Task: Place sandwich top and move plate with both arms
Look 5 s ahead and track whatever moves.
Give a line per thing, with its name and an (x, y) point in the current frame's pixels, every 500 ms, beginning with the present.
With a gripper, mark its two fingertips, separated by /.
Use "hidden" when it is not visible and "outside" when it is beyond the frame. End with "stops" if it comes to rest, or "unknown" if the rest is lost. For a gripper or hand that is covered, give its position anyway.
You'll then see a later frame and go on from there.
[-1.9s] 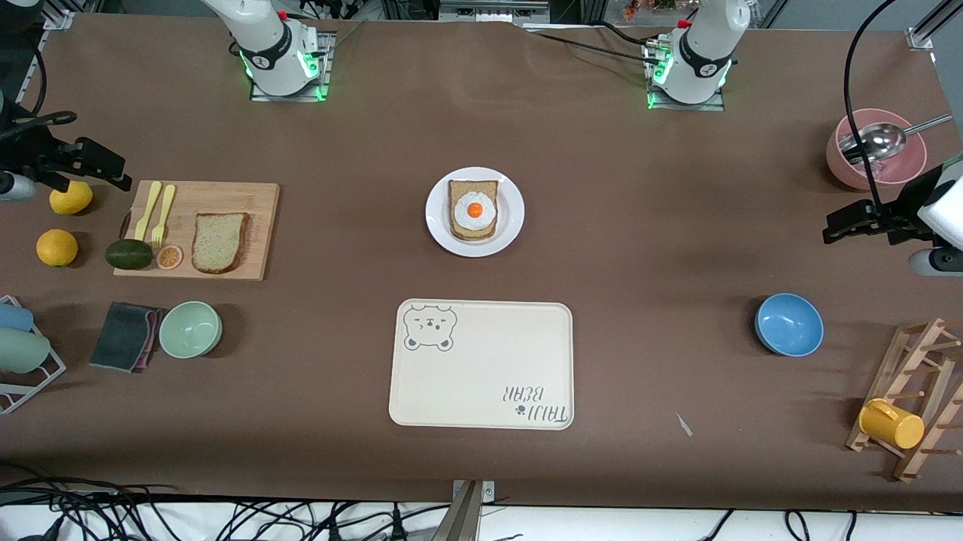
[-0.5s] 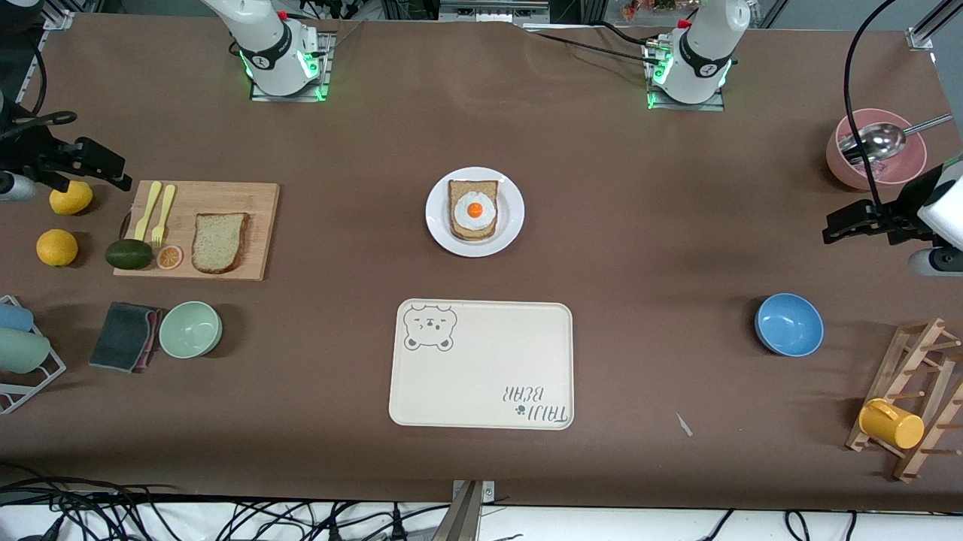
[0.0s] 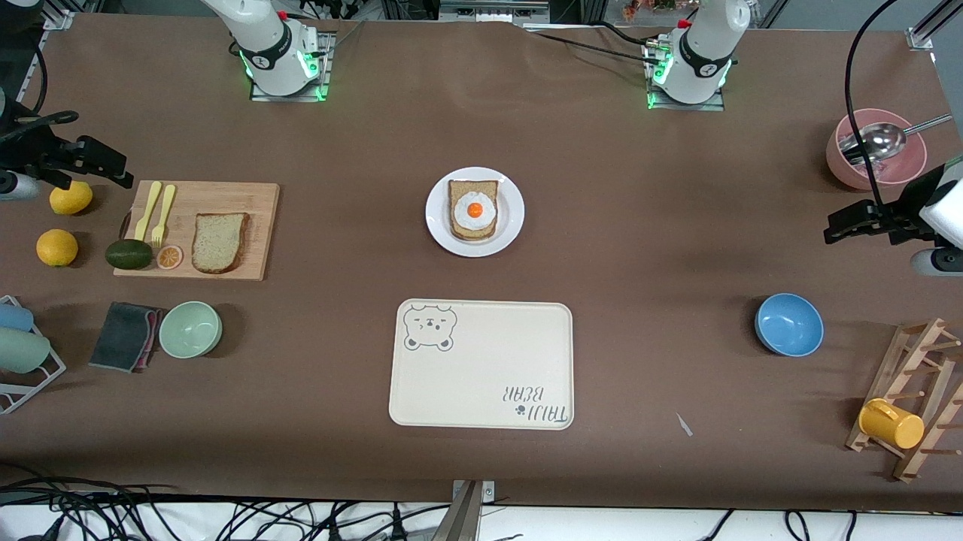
robot's left gripper: (827, 237)/(887, 238) (828, 237)/(888, 238) (827, 237)/(888, 238) (824, 238)/(883, 239) (804, 256)/(859, 258) (770, 266)/(821, 269) (733, 271)/(780, 275) (690, 280)/(735, 288) (651, 295)/(696, 301) (642, 295)/(685, 301) (619, 286)/(662, 295)
robot's right gripper: (71, 185)/(128, 183) (72, 184)/(129, 182) (99, 203)/(153, 202) (156, 240)/(205, 245) (197, 244)/(240, 254) (222, 247)/(258, 257) (226, 254)/(255, 263) (222, 256)/(245, 264) (228, 259)/(234, 261) stops

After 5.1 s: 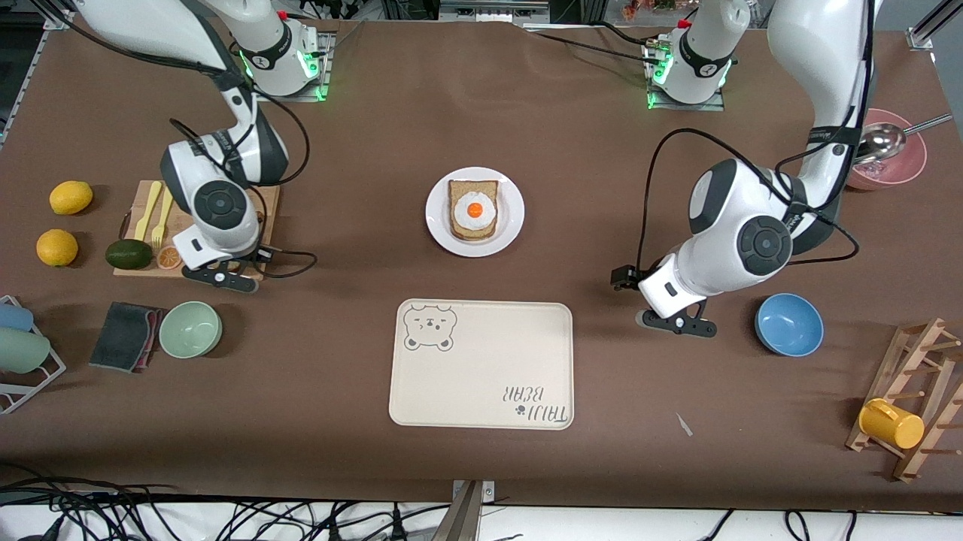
robot's left gripper: (615, 284)/(657, 293) (597, 273)/(634, 284) (599, 272)/(636, 284) (610, 276)/(641, 289) (613, 275)/(643, 287) (604, 269)/(630, 282) (591, 257)/(614, 271) (555, 232)/(577, 247) (528, 210)/(550, 225) (524, 211)/(544, 225) (512, 208)/(532, 220)
robot's right gripper: (241, 257)/(244, 258) (304, 240)/(307, 241) (396, 225)/(400, 226) (463, 226)/(466, 227) (486, 221)/(489, 222) (470, 220)/(501, 228) (405, 251)/(449, 260) (292, 262)/(342, 266) (190, 254)/(242, 254) (145, 235)/(195, 236) (83, 185)/(137, 189)

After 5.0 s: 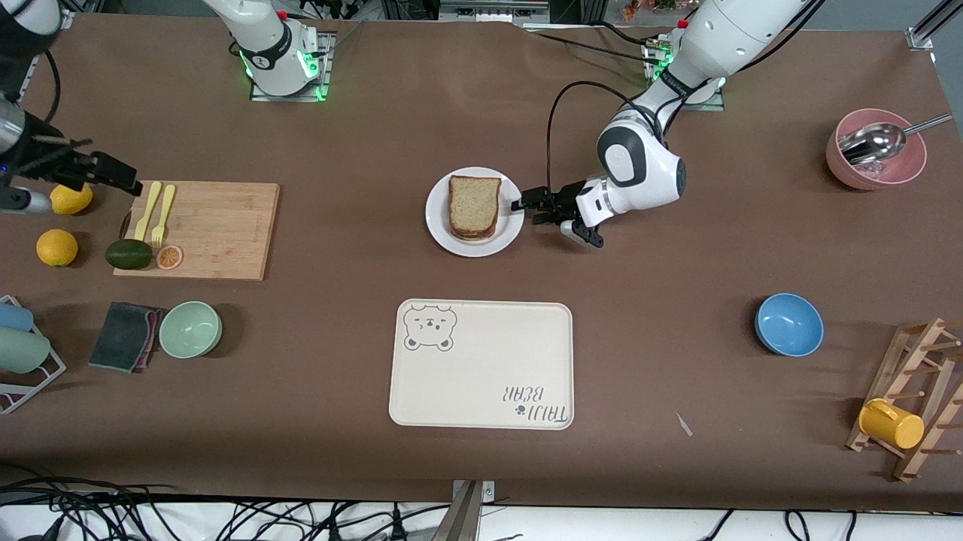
plain bread slice: (474, 204) (474, 204) (474, 204) (474, 204) (474, 204) (474, 204) (472, 204) (469, 205) (470, 209) (476, 225) (471, 250)
white round plate: (474, 212) (474, 212) (474, 212) (474, 212) (474, 212) (474, 212) (473, 212) (471, 212) (473, 217) (478, 233) (473, 257)
bread slice with fried egg: (474, 209) (474, 209) (474, 209) (474, 209) (474, 209) (474, 209) (472, 209) (469, 209) (470, 214) (476, 230) (471, 254)
robot's left gripper: (512, 208)/(532, 220) (510, 209)/(527, 220) (511, 210)/(525, 220) (509, 211)/(521, 219) (509, 212)/(517, 219) (507, 213)/(514, 219) (508, 215)/(512, 218) (508, 217)/(509, 218) (509, 223)/(510, 223) (517, 237)/(517, 238) (516, 260)/(517, 261)
robot's right gripper: (85, 188)/(138, 193) (53, 179)/(108, 186) (49, 187)/(105, 191) (46, 192)/(103, 196) (52, 200)/(110, 203) stops

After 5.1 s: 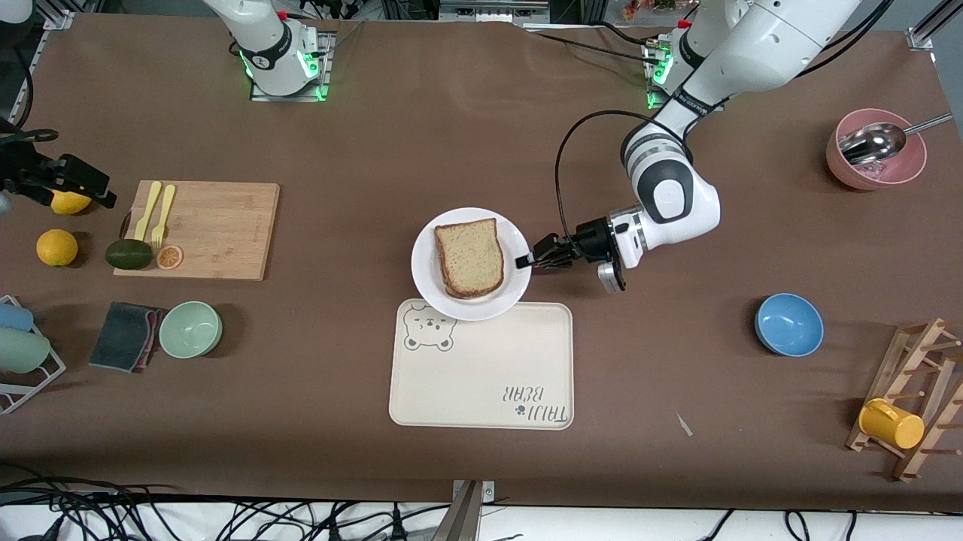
plain bread slice: (469, 257) (478, 299) (479, 330) (476, 352) stops
white round plate: (471, 263) (480, 305) (483, 335) (480, 357) stops
bread slice with fried egg: (469, 260) (478, 301) (479, 331) (476, 354) stops
robot's left gripper: (516, 265)/(517, 266) (527, 305)/(528, 305) (521, 333)/(521, 333) (521, 351)/(522, 351) (515, 351)/(516, 351) (514, 352)/(515, 352) (518, 354)/(519, 354) (515, 355)/(521, 354) (522, 360)/(536, 359) (536, 368)/(550, 365) (549, 361)/(565, 361)

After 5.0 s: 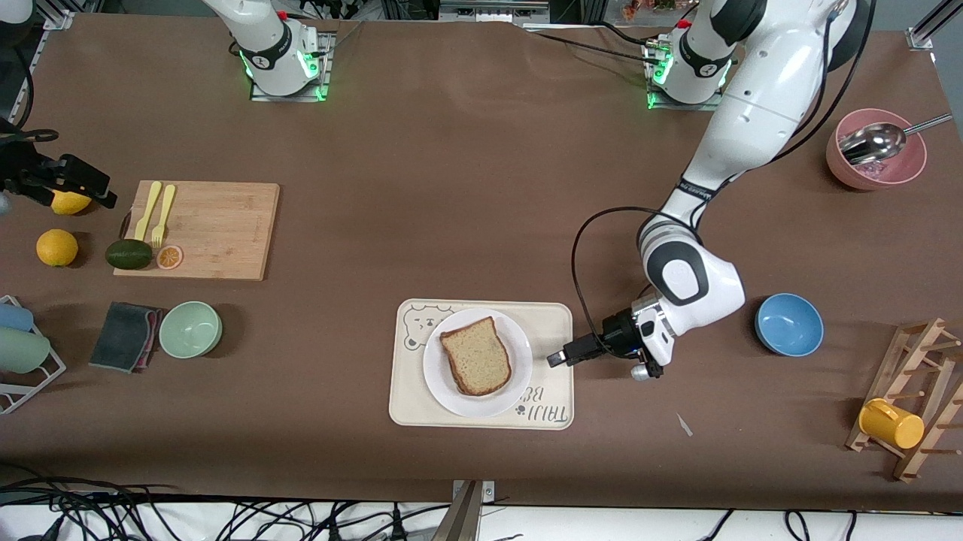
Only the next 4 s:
robot's left gripper: (548, 362)/(564, 362) (597, 320)/(619, 328) (706, 238)/(738, 251) (757, 208)/(803, 225) (827, 184)/(884, 198) (829, 198)/(892, 210) (826, 201)/(889, 212) (831, 200)/(895, 210) (818, 204)/(880, 213)

